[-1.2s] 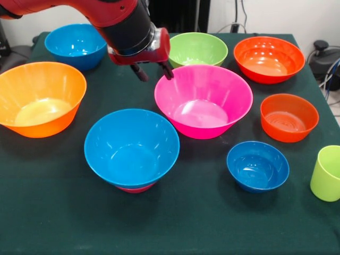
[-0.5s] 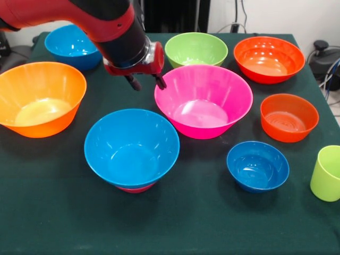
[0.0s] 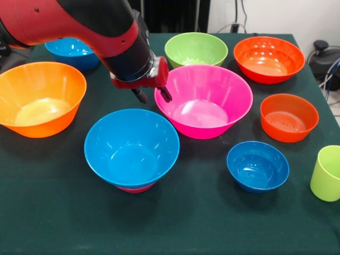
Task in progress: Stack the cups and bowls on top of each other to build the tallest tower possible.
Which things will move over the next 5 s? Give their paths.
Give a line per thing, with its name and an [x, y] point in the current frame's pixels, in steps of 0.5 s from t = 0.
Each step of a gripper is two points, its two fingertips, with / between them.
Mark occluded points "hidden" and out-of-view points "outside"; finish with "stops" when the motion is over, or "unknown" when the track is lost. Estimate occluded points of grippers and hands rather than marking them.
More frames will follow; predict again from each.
large pink bowl: [203, 101] [203, 101] [203, 101] [204, 101] [204, 103] [205, 103] [208, 99] [201, 73] [185, 51] [163, 47] [140, 57]
gripper: [167, 101]/[149, 102] [164, 108]/[146, 108] [164, 109]/[147, 109] [168, 110]/[154, 110] [165, 108]/[165, 108] [166, 106]/[166, 106] [172, 89]/[172, 89] [162, 63]/[162, 63] [148, 40]/[148, 40] [125, 33]/[125, 33] [96, 46]/[96, 46]

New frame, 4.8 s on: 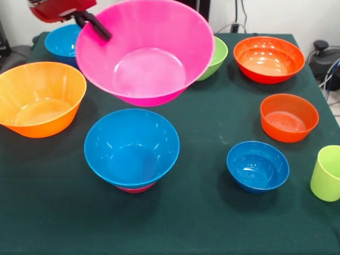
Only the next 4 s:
large pink bowl: [145, 52] [132, 65] [129, 78] [124, 89] [126, 99] [133, 109] [136, 121] [133, 128] [131, 131]
gripper: [106, 39]/[106, 39] [92, 52]/[92, 52] [88, 63]/[88, 63] [82, 73]/[82, 73] [84, 84]/[84, 84] [92, 94]/[92, 94] [98, 107]/[98, 107] [91, 113]/[91, 113] [91, 117]/[91, 117]

